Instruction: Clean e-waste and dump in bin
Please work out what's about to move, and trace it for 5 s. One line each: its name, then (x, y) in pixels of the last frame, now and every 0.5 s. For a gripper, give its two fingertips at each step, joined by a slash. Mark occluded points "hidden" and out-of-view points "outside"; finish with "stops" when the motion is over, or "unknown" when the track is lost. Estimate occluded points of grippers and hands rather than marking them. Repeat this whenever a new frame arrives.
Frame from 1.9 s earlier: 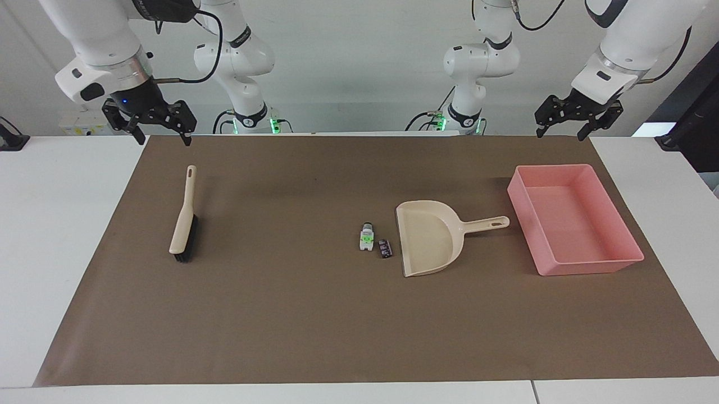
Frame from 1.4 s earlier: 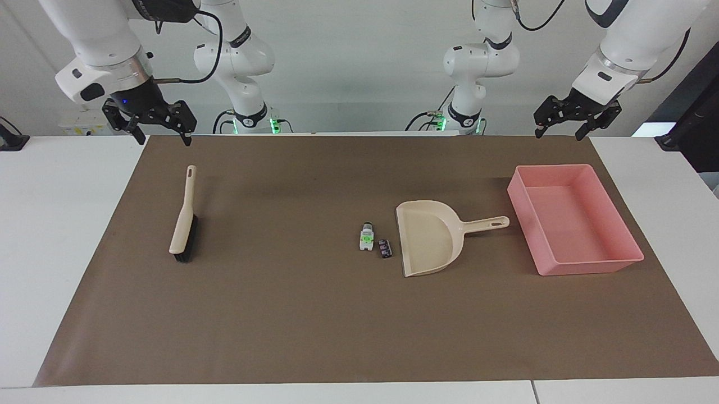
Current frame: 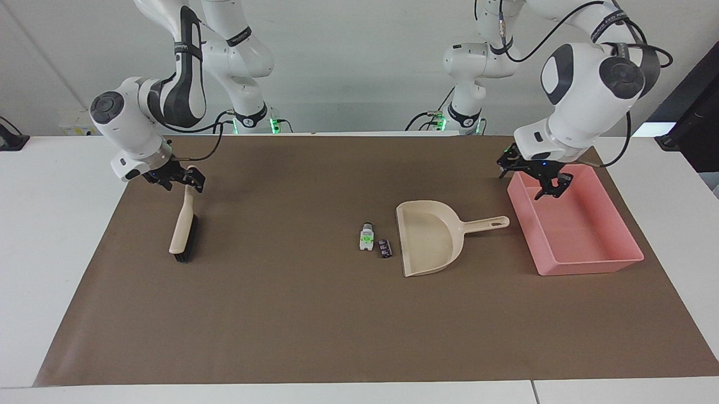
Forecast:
beige hand brush: (184, 220) (184, 220) (184, 220) (189, 219) (230, 217) (275, 218) (318, 219) (346, 217) (379, 216) (404, 213) (402, 205)
white and green push-button switch: (366, 237) (366, 237) (366, 237) (366, 237) (366, 237) (366, 237) (366, 237) (367, 237) (393, 238) (420, 241) (426, 242)
dark cylindrical capacitor: (385, 248) (385, 248) (385, 248) (385, 248) (385, 248) (385, 248) (385, 248) (385, 248) (407, 249) (433, 250) (442, 249)
robot's left gripper: (506, 176)/(539, 195) (478, 196)/(502, 219) (473, 204)/(491, 229) (464, 215)/(477, 241) (466, 215)/(478, 241) (469, 224)/(474, 235) (469, 224)/(472, 234) stops
robot's right gripper: (171, 189)/(199, 191) (175, 192)/(203, 193) (183, 194)/(198, 195) (191, 194)/(199, 194) (231, 190)/(239, 189) (276, 189)/(285, 190) (329, 189)/(337, 191) (347, 189)/(355, 190) (374, 191)/(382, 191) (407, 184)/(415, 183) (399, 181)/(407, 180)

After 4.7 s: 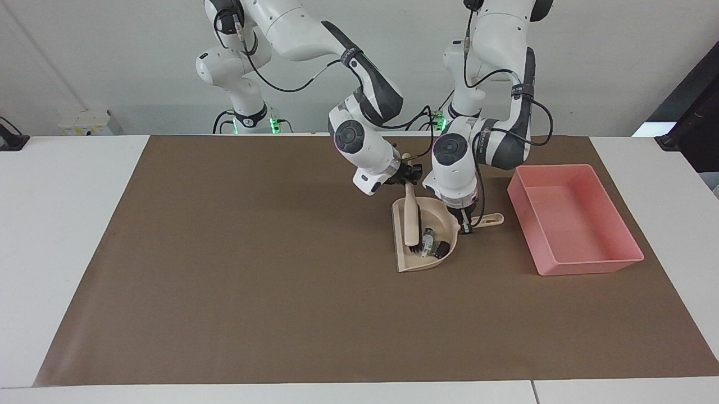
beige hand brush: (411, 211) (385, 205) (305, 215) (227, 223) (181, 225) (176, 223) (179, 221) stops
beige dustpan: (430, 231) (429, 230) (424, 223) (461, 213) (530, 204) (591, 203) (631, 206) (646, 208) (650, 198) stops
white and green push-button switch: (427, 242) (425, 241) (421, 235) (462, 226) (534, 220) (597, 216) (641, 215) (654, 215) (603, 212) (560, 221) (545, 224)
dark cylindrical capacitor: (442, 249) (441, 248) (435, 243) (473, 237) (542, 231) (608, 226) (655, 223) (669, 222) (620, 210) (560, 208) (536, 204)
robot's left gripper: (466, 222)/(468, 231) (464, 222)/(466, 231) (457, 219)/(459, 228) (492, 209)/(495, 219) (569, 201)/(574, 212) (627, 191)/(634, 201) (680, 186)/(688, 196) (694, 183)/(702, 193) (699, 170)/(707, 179) (710, 154)/outside (713, 151)/outside
robot's right gripper: (407, 185)/(414, 183) (388, 174)/(396, 173) (311, 179)/(320, 180) (223, 190)/(233, 190) (174, 198)/(183, 197) (182, 196)/(190, 196) (184, 195)/(193, 195) (185, 194)/(195, 194) (160, 194)/(191, 194) (133, 182)/(172, 181) (128, 147)/(171, 152)

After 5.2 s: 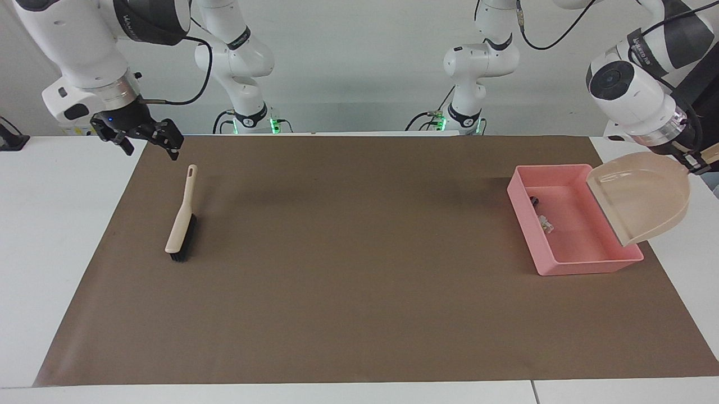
beige dustpan: (646, 194) (573, 199) (508, 210) (447, 223) (441, 231) stops
dark cylindrical capacitor: (534, 202) hidden hidden (552, 214) (538, 206) (536, 205) (547, 213) (544, 211) (538, 206) (543, 210) (547, 213)
robot's left gripper: (699, 158)/(708, 167) (621, 178)/(627, 188) (528, 205)/(530, 215) (483, 216)/(485, 225) (476, 226)/(477, 236) (475, 222)/(478, 240) (486, 204)/(493, 232) (510, 195)/(525, 223) (547, 175)/(571, 201) (544, 162)/(577, 176) (549, 159)/(584, 159)

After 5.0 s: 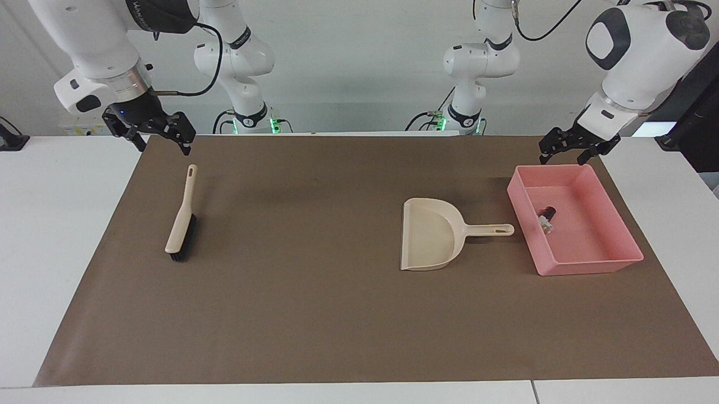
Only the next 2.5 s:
robot's left gripper: (546, 160)/(581, 161) (559, 142)/(593, 139) (561, 142)/(596, 138) (559, 143)/(595, 140) (560, 142)/(598, 142) (563, 140)/(602, 141)

